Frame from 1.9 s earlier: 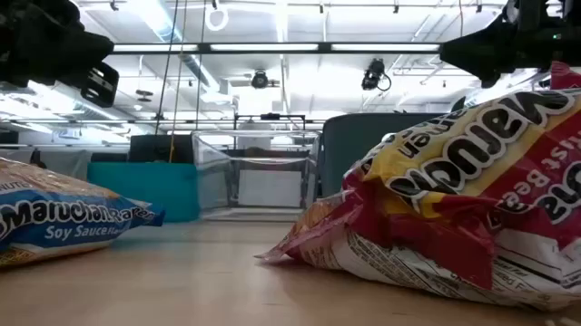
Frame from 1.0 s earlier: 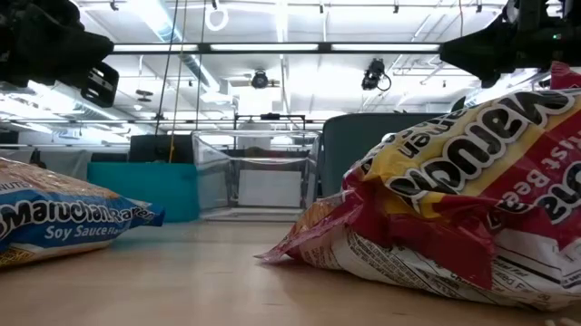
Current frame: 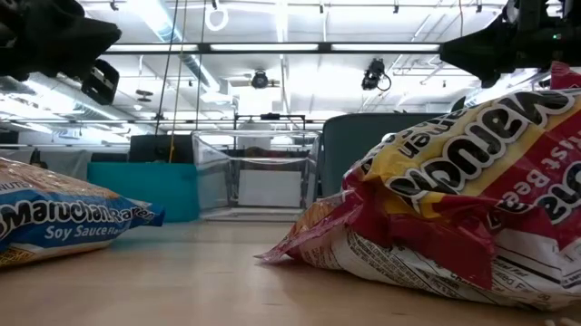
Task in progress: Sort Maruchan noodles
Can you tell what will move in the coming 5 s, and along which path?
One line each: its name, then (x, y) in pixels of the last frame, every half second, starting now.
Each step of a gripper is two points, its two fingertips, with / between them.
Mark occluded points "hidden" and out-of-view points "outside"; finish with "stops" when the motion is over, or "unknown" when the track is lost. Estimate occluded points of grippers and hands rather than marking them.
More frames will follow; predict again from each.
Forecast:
robot's left gripper: (121, 36)/(117, 32) (84, 12)/(80, 8) outside outside outside outside outside outside outside outside outside

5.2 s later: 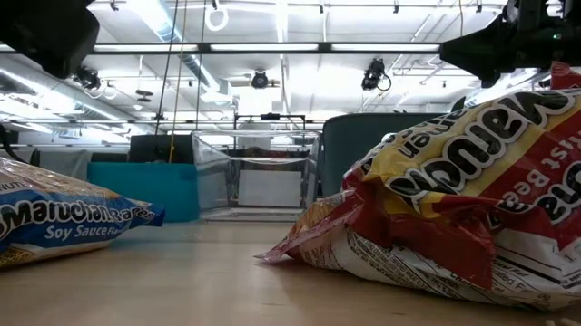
blue soy sauce ramen packet: (59, 213) (61, 213) (68, 208) (156, 99) (240, 66) (254, 123) (255, 184) (255, 197) stops
robot's left gripper: outside outside outside (109, 35)/(108, 34) (233, 29)/(233, 28) (252, 101)/(252, 101) (254, 141)/(253, 141) (184, 42)/(178, 33) outside outside outside

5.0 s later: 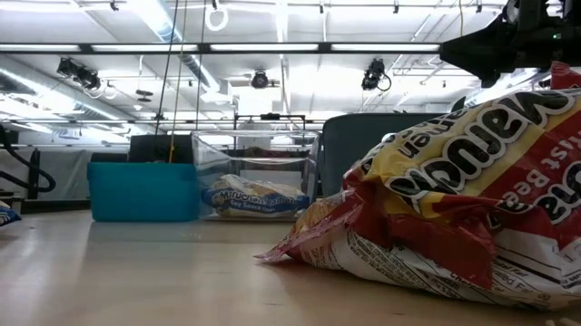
blue soy sauce ramen packet: (6, 215) hidden hidden (16, 120) (168, 72) (270, 86) (275, 143) (251, 169) (264, 169) stops
robot's left gripper: outside outside outside outside (185, 46)/(185, 46) (258, 66)/(259, 66) (266, 127)/(267, 127) (254, 153)/(254, 153) (267, 148)/(268, 148) (243, 158)/(246, 155) (274, 98)/(277, 92)

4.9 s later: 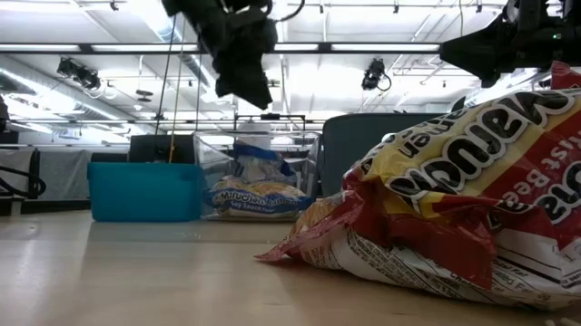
red roast beef ramen packet: (458, 205) (458, 205) (458, 205) (458, 205) (458, 205) (458, 204) (450, 193) (417, 145) (402, 58) (405, 24) (399, 43)
robot's left gripper: (268, 108)/(271, 102) (315, 78)/(317, 66) (299, 106)/(292, 89) (324, 138)/(327, 120) (384, 121)/(412, 93) (377, 186)/(403, 185) (387, 186)/(402, 184) (368, 106)/(370, 105) (357, 39)/(358, 37) outside (381, 28)/(382, 28)

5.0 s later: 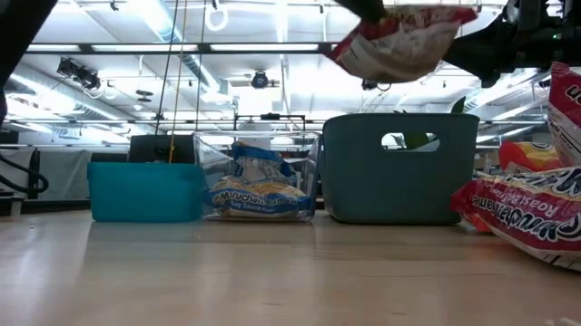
red roast beef ramen packet: (566, 118) (566, 118) (566, 118) (563, 118) (560, 118) (536, 123) (483, 135) (430, 147) (409, 156) hidden hidden
robot's left gripper: (381, 28)/(382, 28) (367, 91)/(375, 90) (483, 33)/(506, 7) (556, 69)/outside (574, 90)/outside outside (412, 25)/(413, 25) (399, 110)/(400, 110) (398, 111)/(399, 111) (376, 124)/(381, 124) (362, 100)/(371, 99)

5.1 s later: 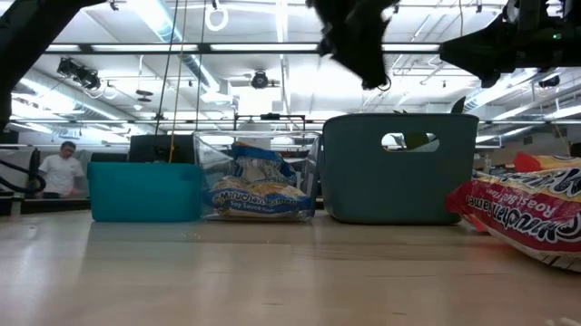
red roast beef ramen packet: (527, 214) (527, 214) (527, 214) (527, 214) (527, 214) (527, 214) (527, 214) (528, 214) (533, 214) (479, 150) (421, 87)
robot's left gripper: (378, 85)/(387, 83) (470, 67)/(486, 55) (450, 150)/(463, 148) (446, 148)/(459, 151) (439, 143)/(453, 144) (453, 143)/(469, 144) (424, 160)/(431, 166) (449, 196)/(447, 211) (477, 202)/(478, 215) (458, 122)/(459, 122) (410, 14)/(410, 14)

